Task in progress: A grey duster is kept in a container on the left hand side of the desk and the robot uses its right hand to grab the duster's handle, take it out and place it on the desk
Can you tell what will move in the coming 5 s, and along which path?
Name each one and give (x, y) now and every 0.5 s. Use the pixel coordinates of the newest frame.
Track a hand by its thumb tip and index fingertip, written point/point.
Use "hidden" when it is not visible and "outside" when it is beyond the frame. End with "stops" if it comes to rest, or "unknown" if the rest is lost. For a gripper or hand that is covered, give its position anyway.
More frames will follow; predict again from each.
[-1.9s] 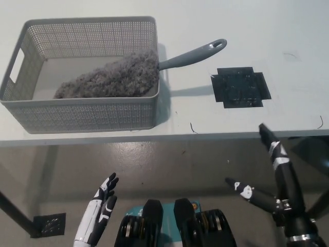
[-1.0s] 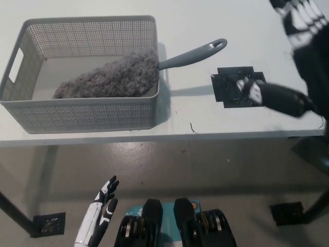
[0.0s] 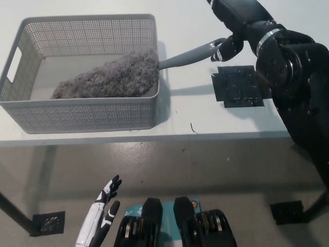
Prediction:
grey fluffy duster: (134, 73) (134, 73) (134, 73) (134, 73) (124, 70) (120, 61) (136, 25) (188, 2) (265, 0) (314, 0) (306, 0)
right robot hand: (211, 59)/(191, 0) (209, 66)/(191, 2) (191, 79)/(174, 23) (180, 83)/(165, 33) (190, 77)/(183, 50) (203, 75)/(197, 59) (202, 66)/(197, 55) (209, 45)/(206, 39) (248, 5)/(248, 0) (315, 34)/(310, 21) (328, 55)/(328, 43)

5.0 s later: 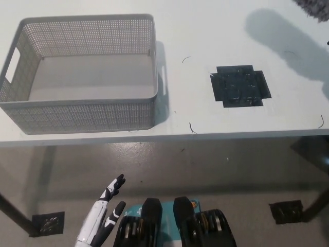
grey fluffy duster: (306, 0) (281, 23) (258, 44) (241, 62) (235, 75) (236, 80) (236, 85) stops
right robot hand: (328, 55)/(328, 43) (323, 73)/(319, 65) (316, 82)/(310, 72) (306, 78)/(301, 52) (298, 80)/(291, 40) (294, 88)/(286, 53) (289, 94)/(293, 52) (284, 85)/(297, 40) (251, 110)/(265, 59) (173, 169)/(187, 108) (169, 196)/(193, 116)

